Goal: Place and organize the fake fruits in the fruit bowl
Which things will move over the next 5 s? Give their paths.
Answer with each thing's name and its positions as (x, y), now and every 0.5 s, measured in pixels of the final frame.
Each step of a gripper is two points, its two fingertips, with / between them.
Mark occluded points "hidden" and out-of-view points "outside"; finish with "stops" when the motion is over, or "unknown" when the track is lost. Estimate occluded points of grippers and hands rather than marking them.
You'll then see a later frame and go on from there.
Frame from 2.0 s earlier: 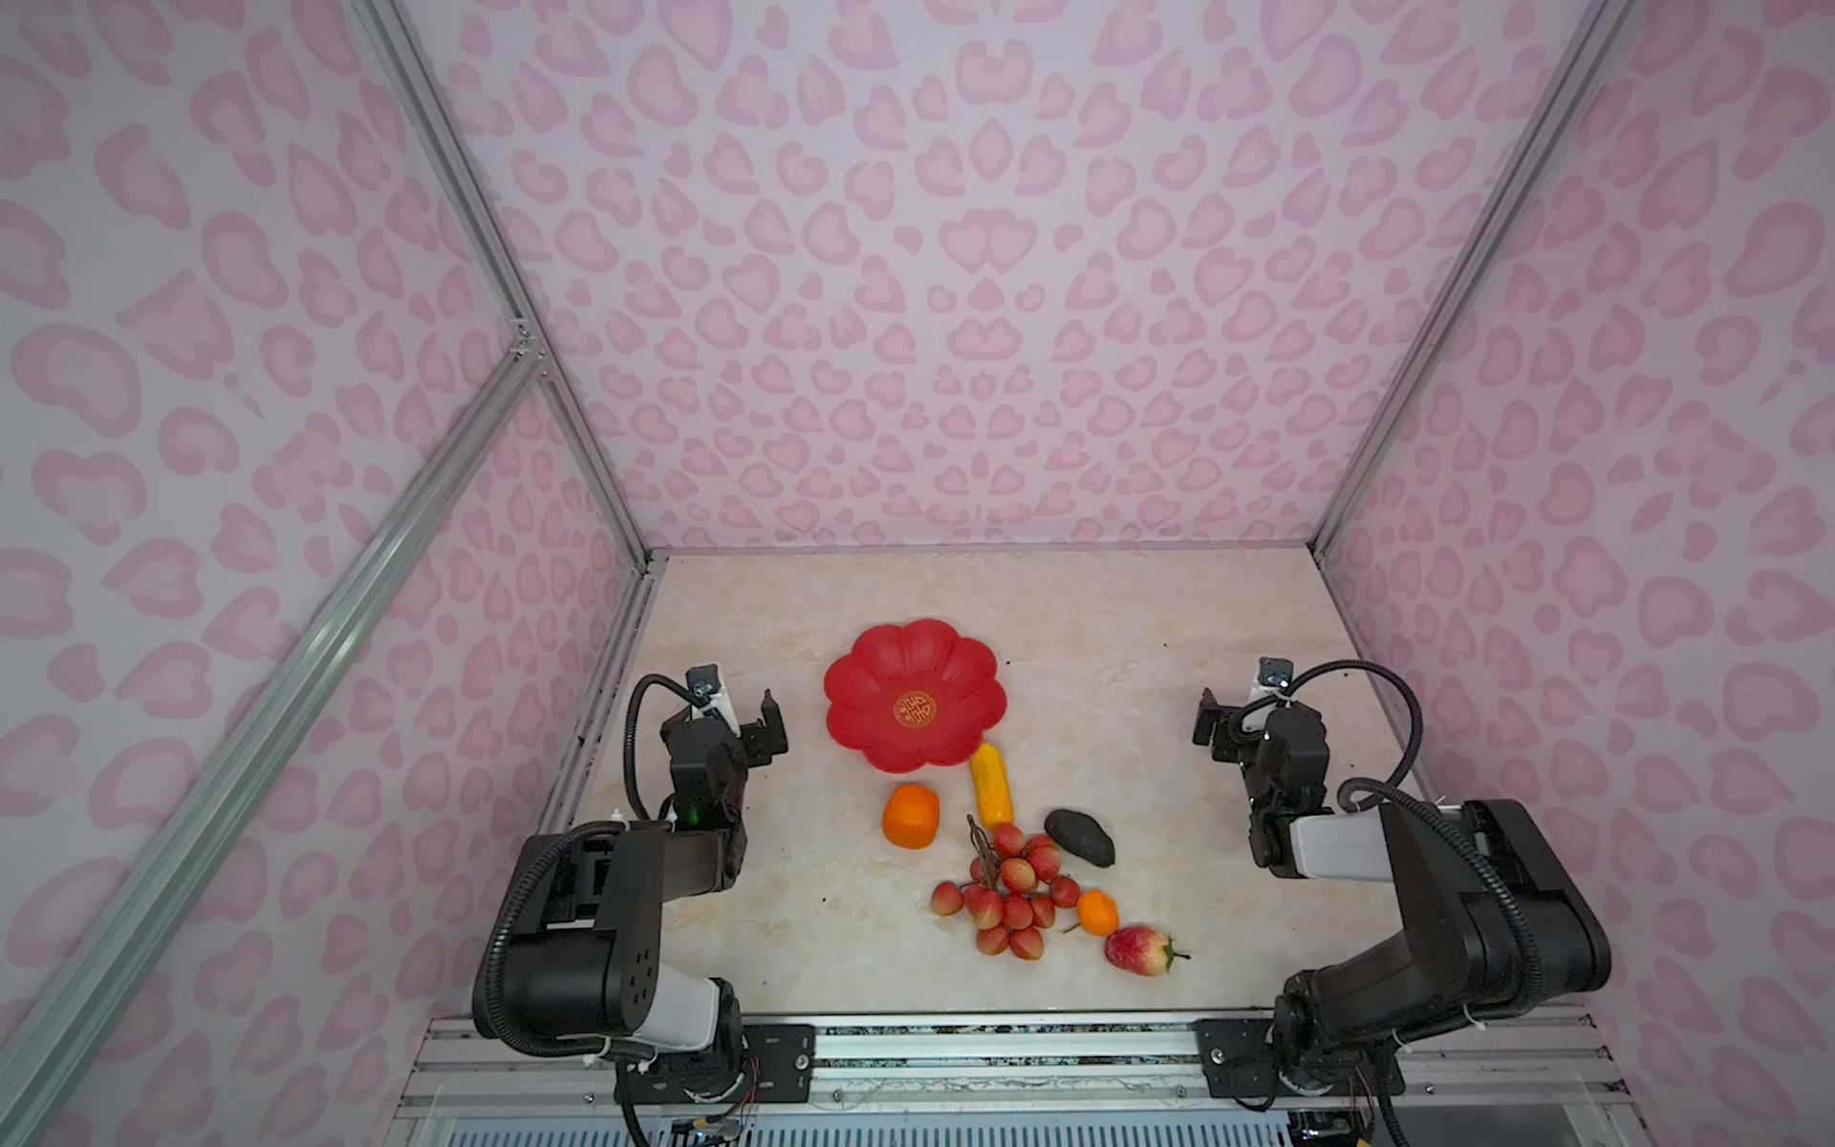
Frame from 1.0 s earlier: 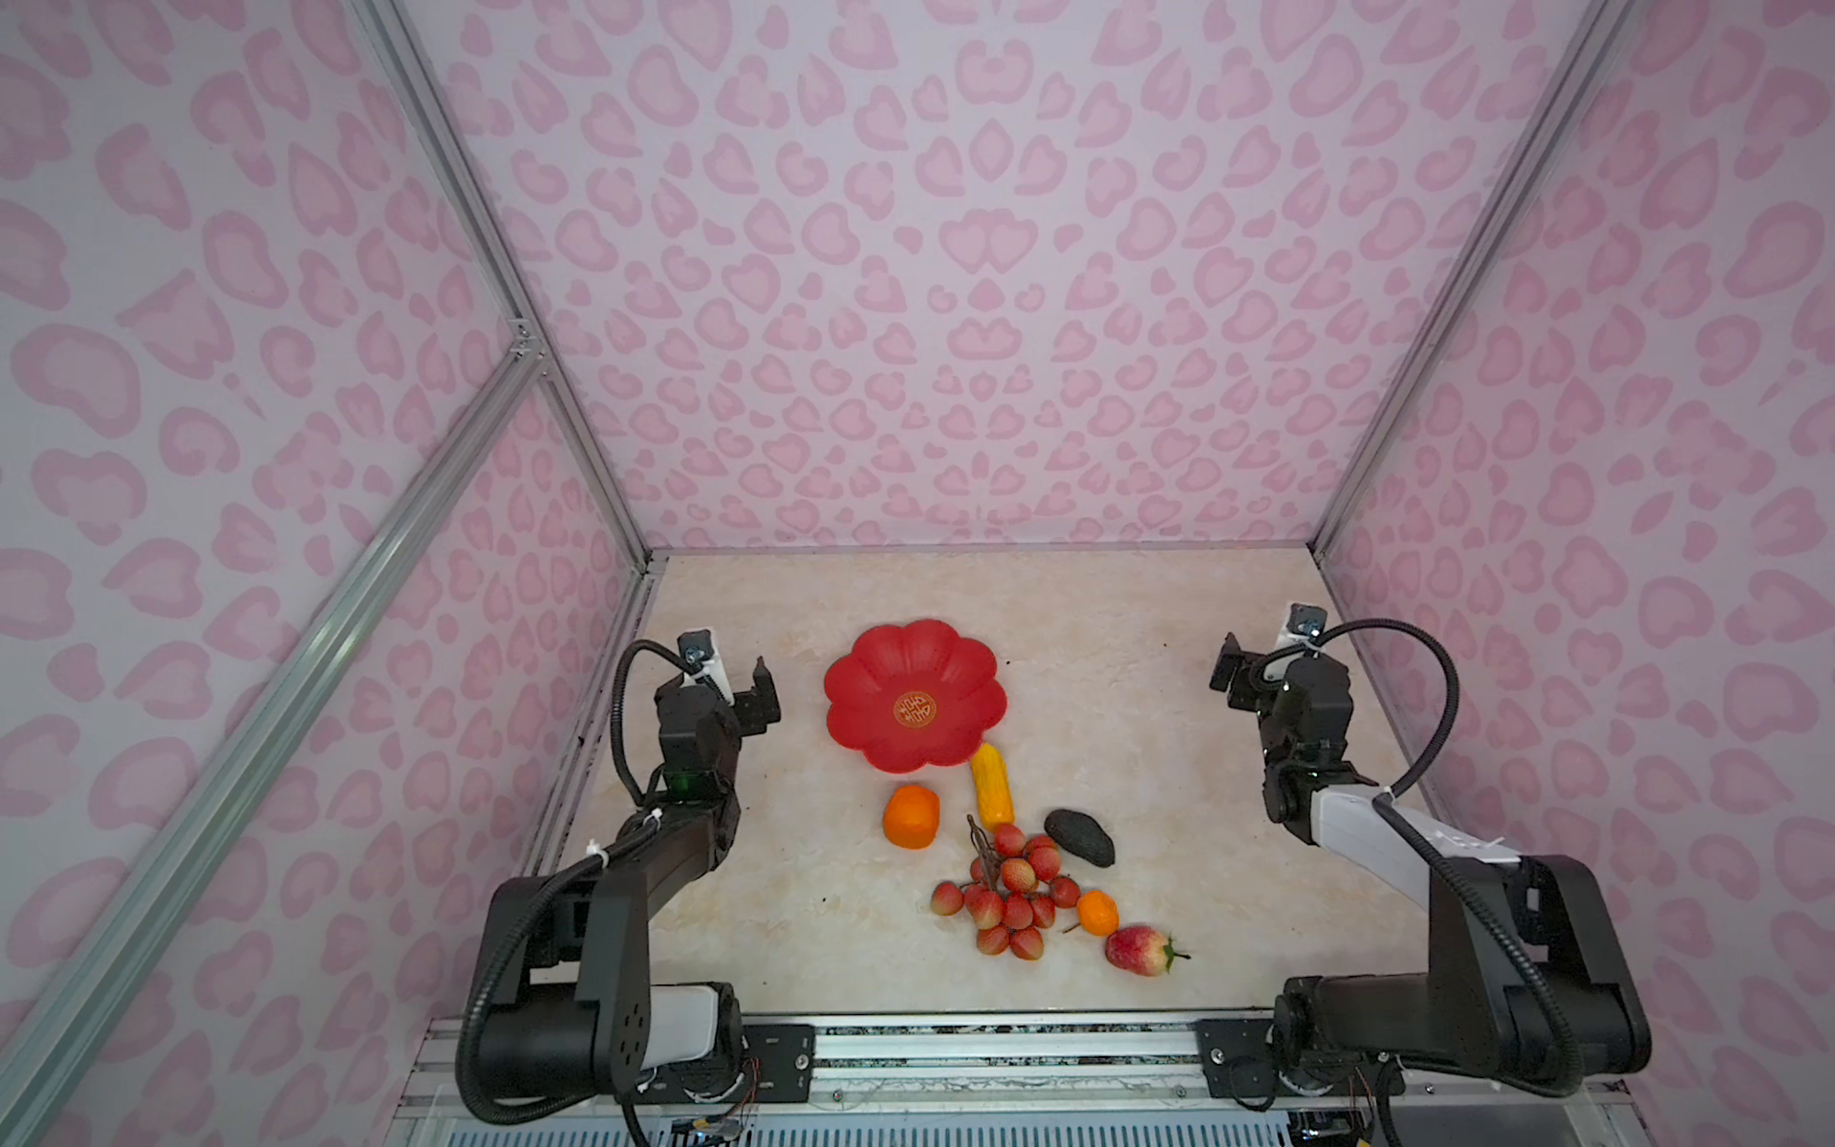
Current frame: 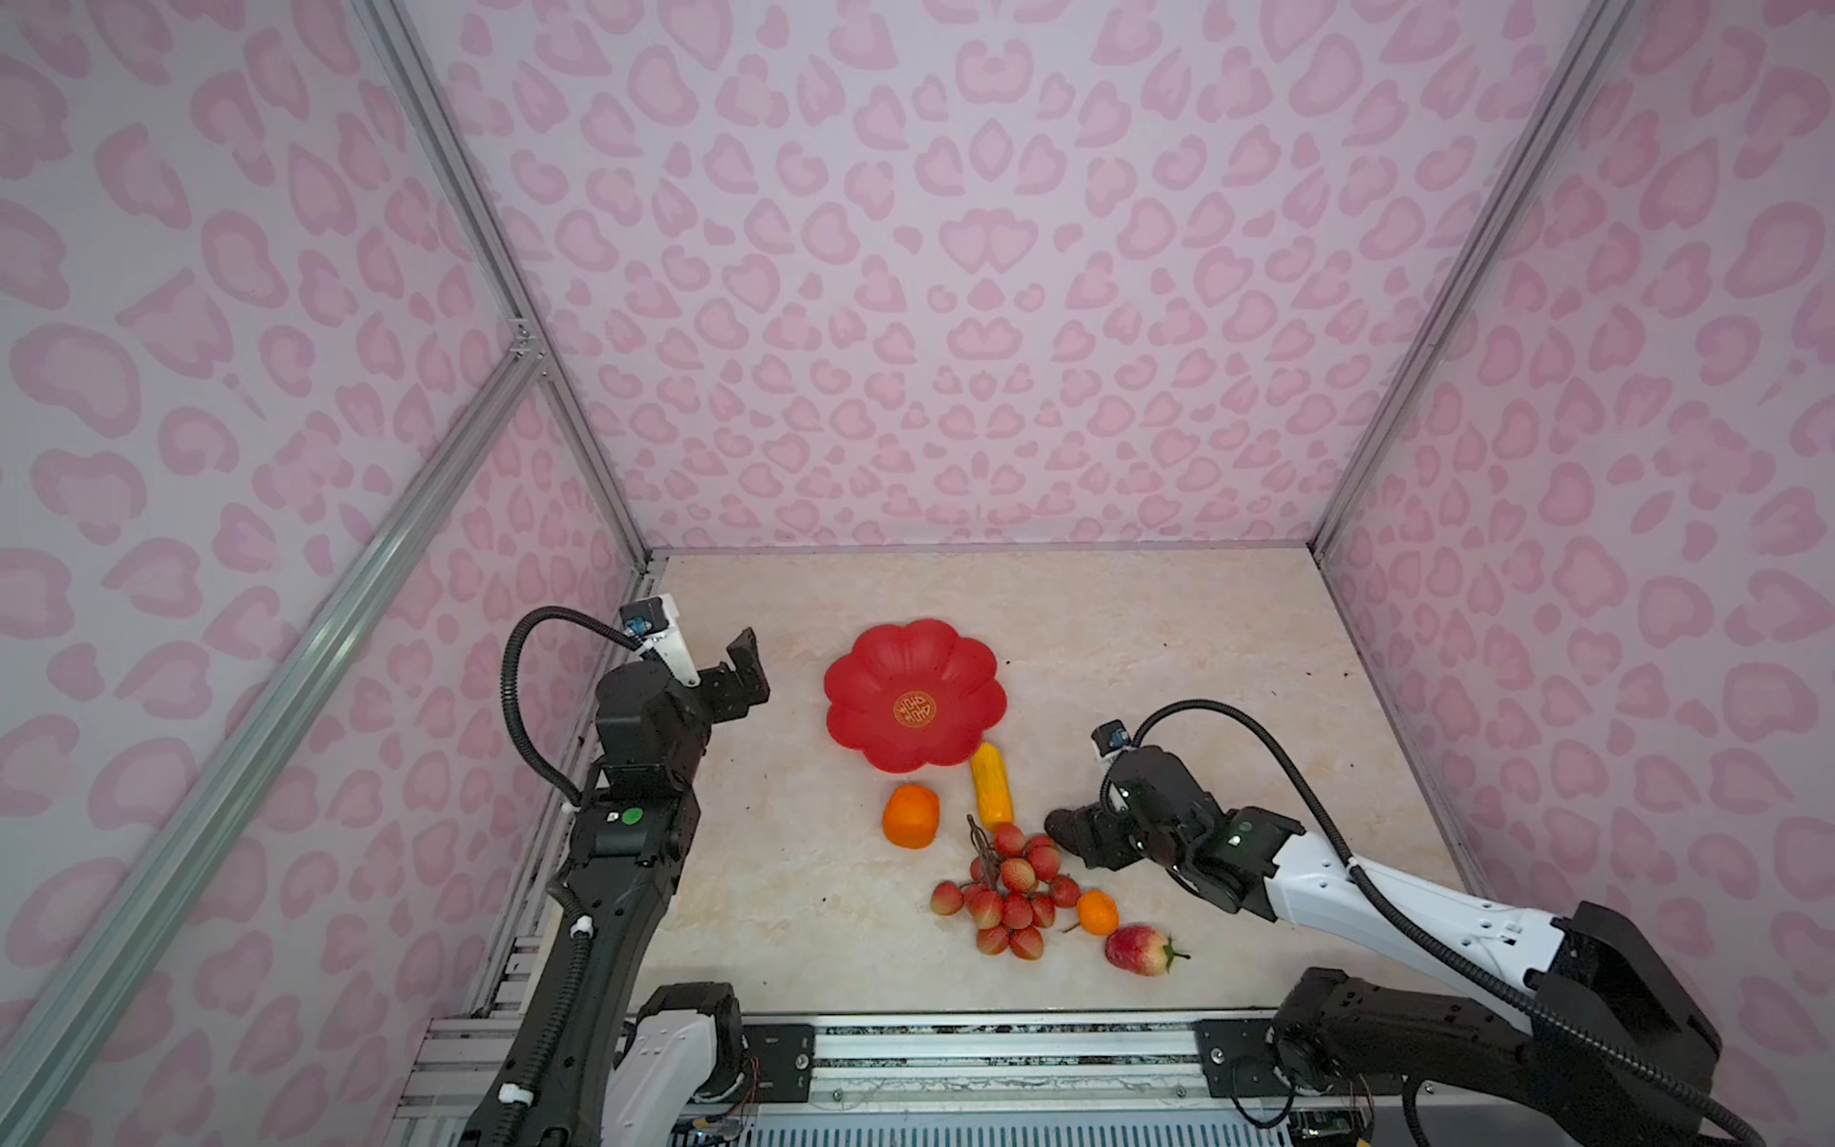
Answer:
dark avocado: (1078, 834) (1078, 834) (998, 730) (928, 698) (926, 703) (926, 703) (926, 703) (926, 703) (926, 703) (930, 703) (943, 700)
large orange: (909, 814) (909, 814) (909, 814) (909, 814) (909, 814) (909, 814) (913, 815) (913, 793) (893, 718) (894, 691) (909, 705)
robot's left gripper: (673, 649)/(750, 633) (670, 646)/(749, 631) (671, 653)/(748, 637) (671, 657)/(747, 639) (686, 656)/(754, 641) (844, 754)/(900, 756) (888, 803)/(946, 813) (904, 810)/(939, 817) (879, 706)/(915, 708) (882, 695)/(915, 691) (879, 683)/(927, 675)
robot's right gripper: (1066, 821)/(1123, 798) (1059, 829)/(1080, 820) (988, 709)/(1011, 700) (912, 703)/(932, 694) (911, 638)/(960, 624) (1052, 641)/(1113, 642) (1085, 652)/(1145, 658) (1095, 654)/(1155, 663) (1099, 664)/(1154, 674) (1105, 683)/(1159, 694) (1053, 714)/(1108, 715)

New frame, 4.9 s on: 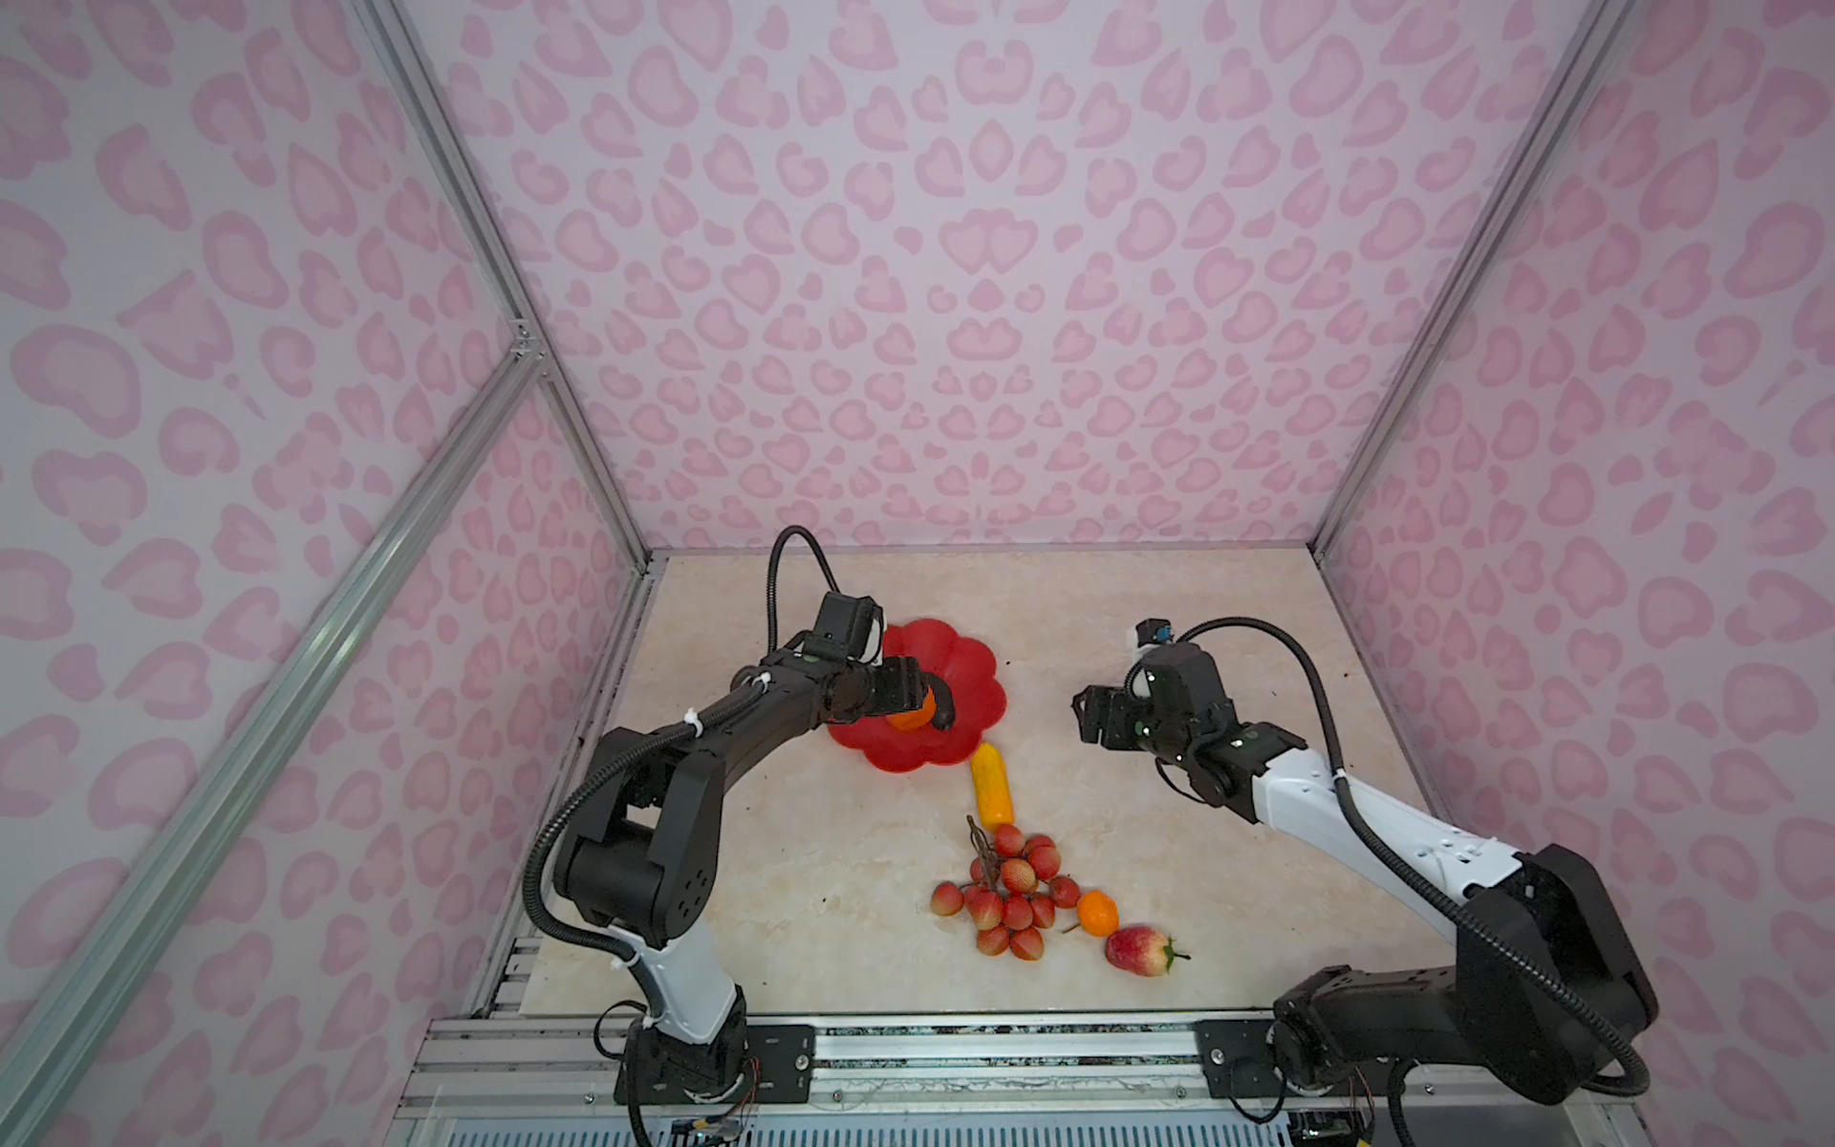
long yellow fruit: (992, 786) (992, 786) (989, 789) (1036, 743) (1010, 698) (982, 681) stops
red strawberry: (1144, 949) (1144, 949) (1144, 949) (1144, 949) (1144, 949) (1144, 949) (1144, 949) (1144, 949) (1144, 949) (1151, 949) (1162, 842)
robot's left gripper: (882, 695)/(927, 687) (820, 638)/(882, 631) (742, 658)/(815, 641) (753, 661)/(824, 644) (751, 664)/(821, 646) (737, 671)/(809, 652) stops
robot's right gripper: (1071, 701)/(1126, 705) (977, 758)/(1024, 753) (969, 773)/(994, 771) (1049, 739)/(1067, 741) (989, 673)/(1006, 672) (944, 663)/(972, 660) (996, 665)/(1049, 661) (1098, 835)/(1168, 833) (1123, 929)/(1188, 930) (1136, 932)/(1149, 933) (1160, 813)/(1163, 813)

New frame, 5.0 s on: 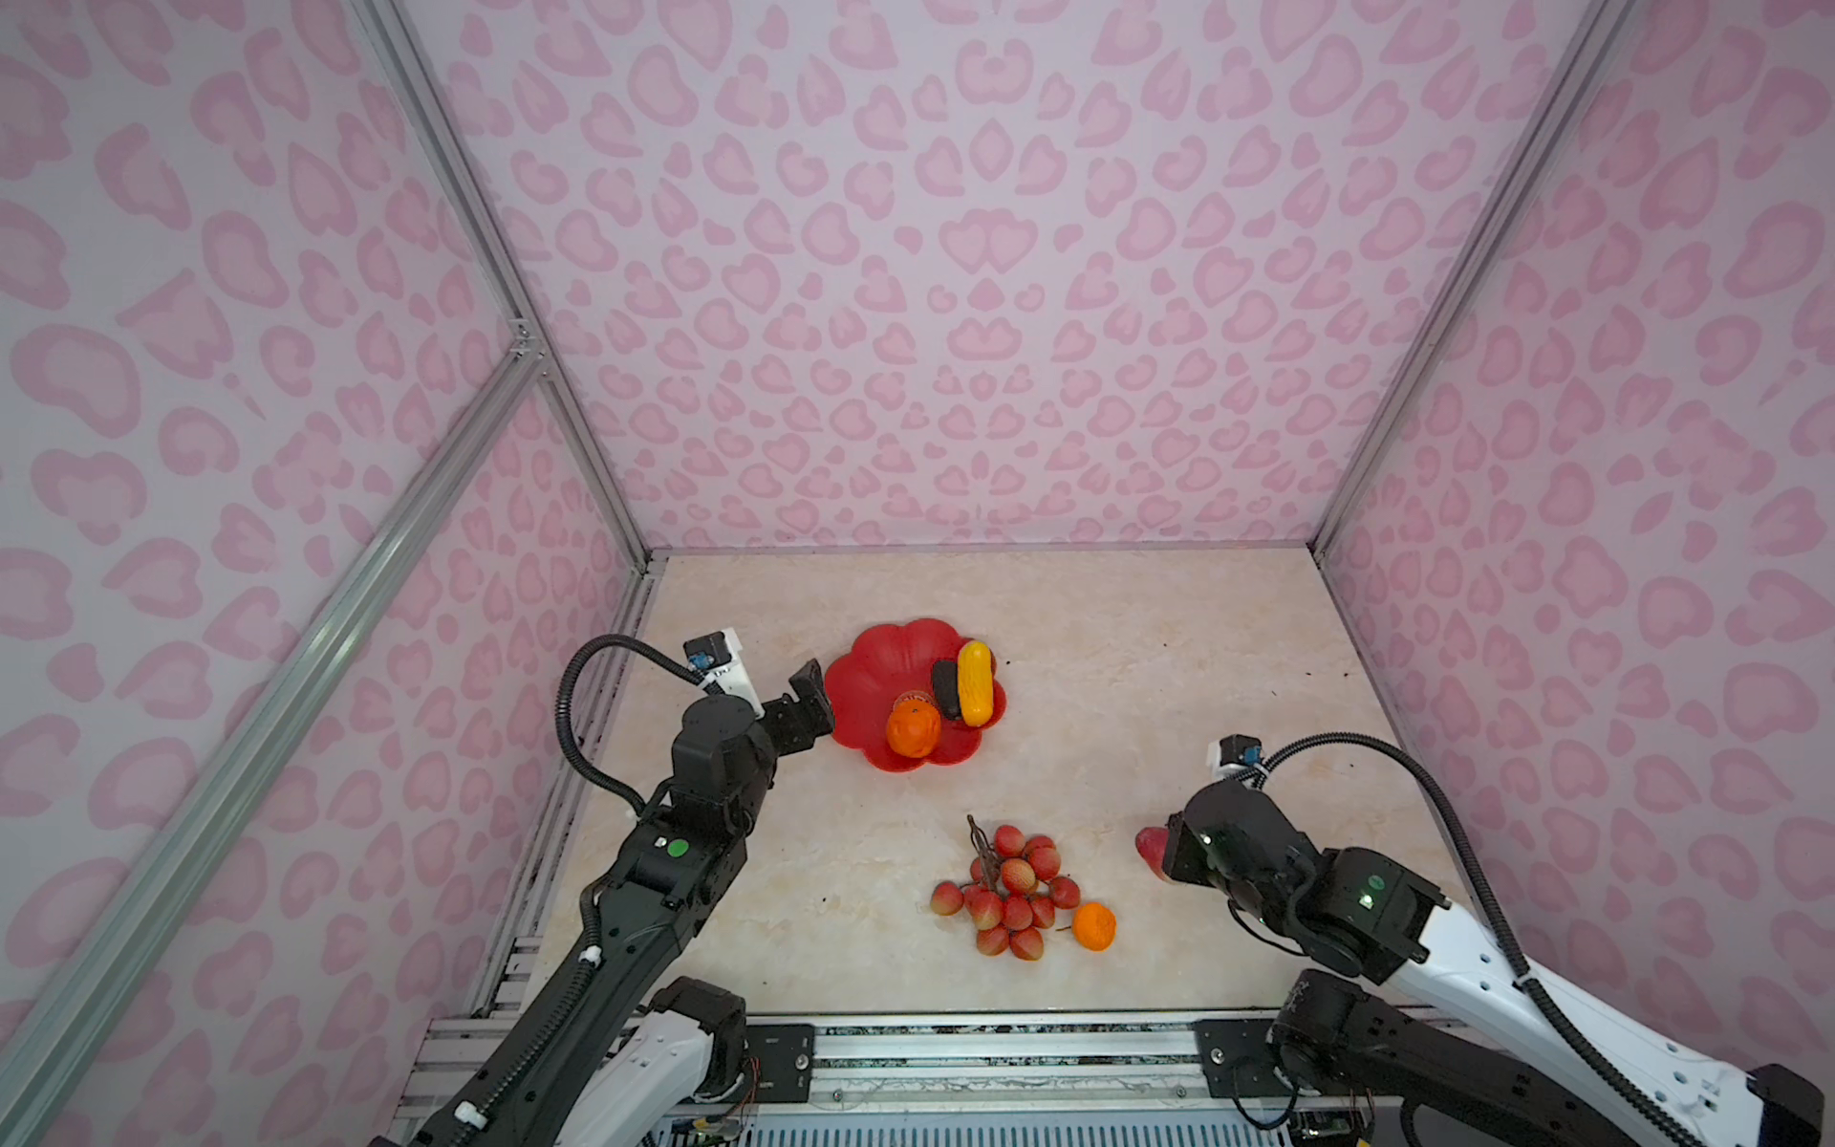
red strawberry: (1173, 852) (1015, 703) (917, 651) (910, 672) stops
small orange: (1092, 923) (1090, 941) (1092, 926) (1092, 926) (1092, 929) (1092, 932) hidden hidden hidden hidden (958, 731)
robot's left gripper: (744, 683)/(815, 664) (740, 696)/(811, 677) (765, 717)/(828, 703) (785, 723)/(845, 716) (792, 720)/(853, 717) (788, 717)/(851, 713) (785, 716)/(849, 712) (784, 717)/(848, 714) (782, 717)/(846, 715) (778, 722)/(843, 722) (817, 726)/(870, 735)
robot's right gripper: (1164, 822)/(1168, 823) (1013, 669)/(1013, 669) (907, 622)/(907, 622) (898, 592)/(934, 582) (1036, 732)/(1090, 718) (1080, 906)/(1138, 892) (1072, 928)/(1111, 921) (1085, 836)/(1105, 835) (997, 698)/(1017, 694) (931, 685)/(949, 679) (937, 697)/(976, 689)

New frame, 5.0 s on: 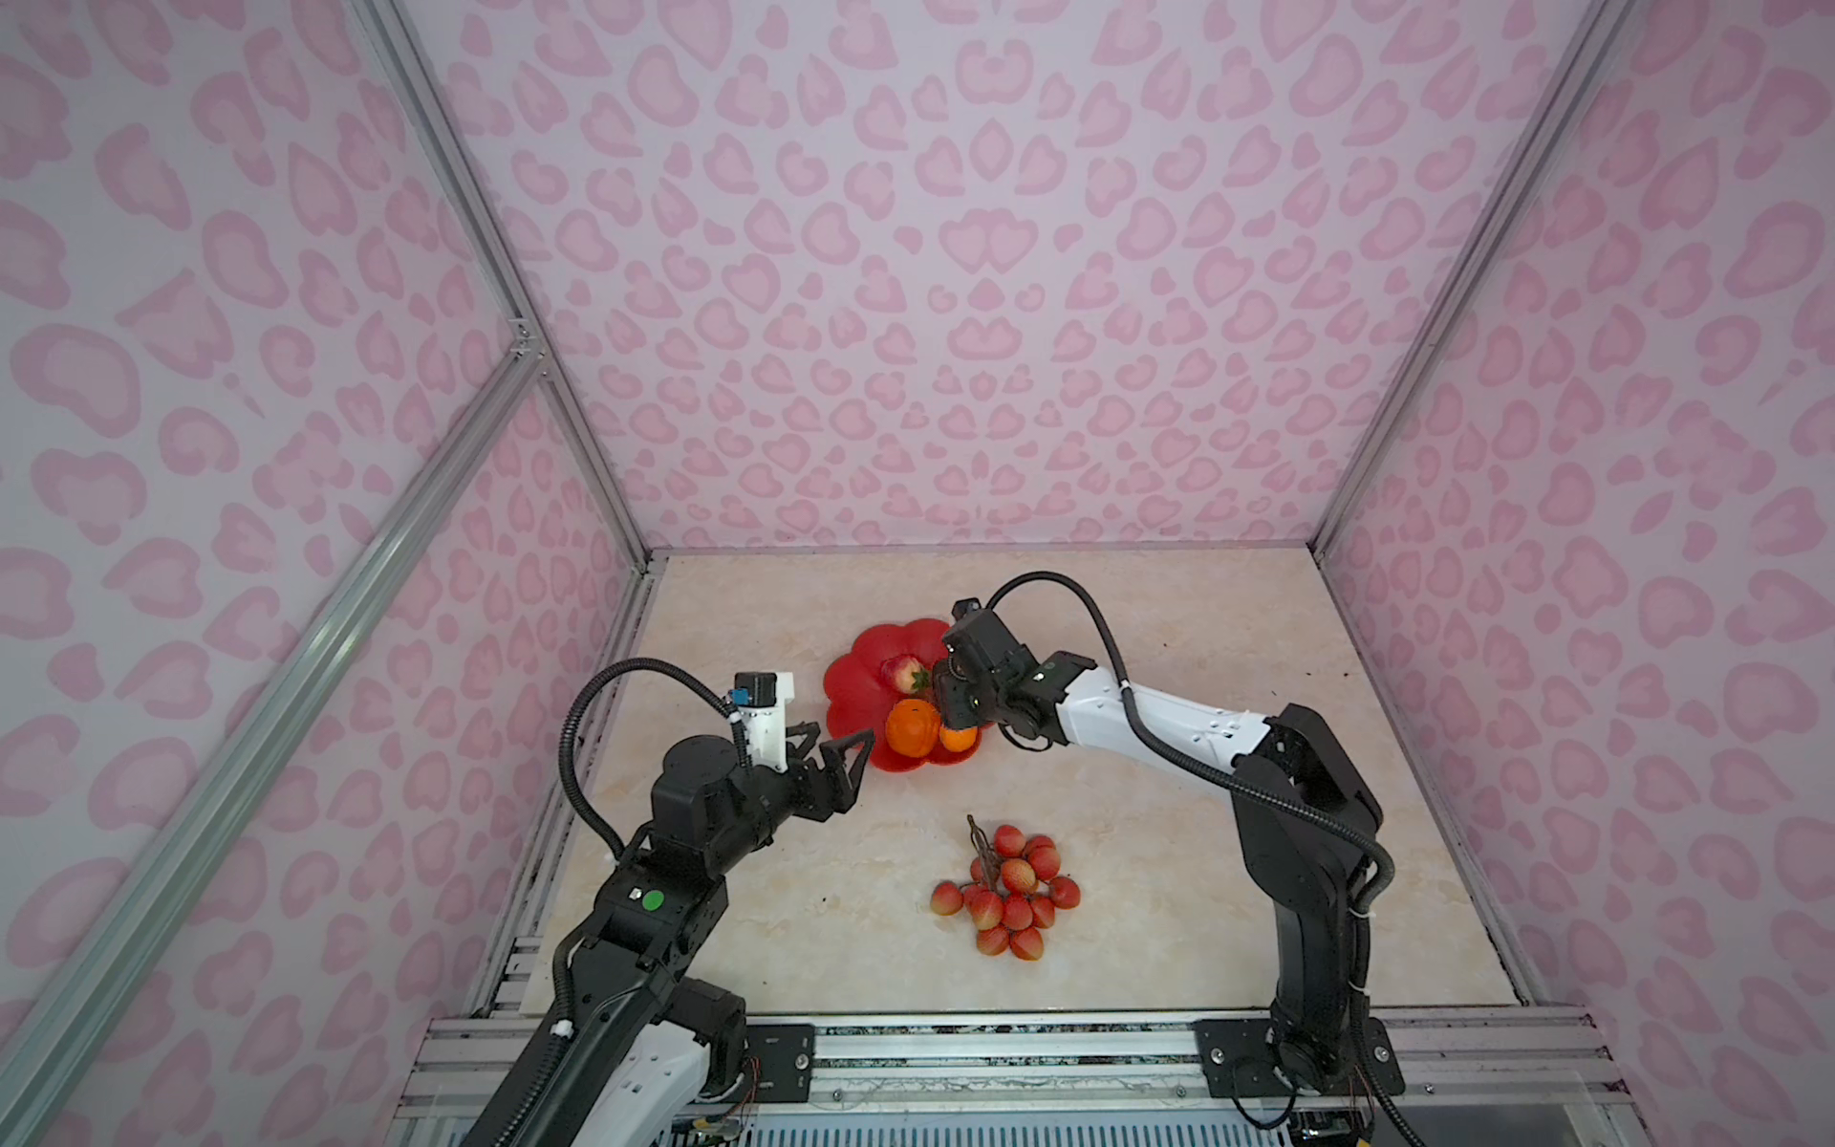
bunch of red grapes: (1006, 889) (1006, 889) (1006, 889) (1006, 889) (1009, 859) (993, 755) (964, 685) (932, 682) (901, 680) stops
robot's left gripper: (821, 728)/(873, 736) (895, 780)/(941, 797) (951, 817)/(993, 836) (977, 829)/(998, 838) (999, 813)/(1003, 815) (959, 704)/(963, 705) (929, 629)/(933, 630) (910, 634)/(915, 633) (854, 624)/(912, 620) (709, 688)/(788, 680) (690, 718)/(760, 707)
robot's right gripper: (939, 694)/(979, 686) (1005, 642)/(1066, 641) (1076, 651)/(1138, 658) (1109, 650)/(1173, 661) (1119, 651)/(1182, 663) (1137, 646)/(1200, 660) (1150, 646)/(1213, 662) (1158, 648)/(1222, 665) (1168, 646)/(1237, 663) (1227, 695)/(1302, 713) (1202, 715)/(1274, 720)

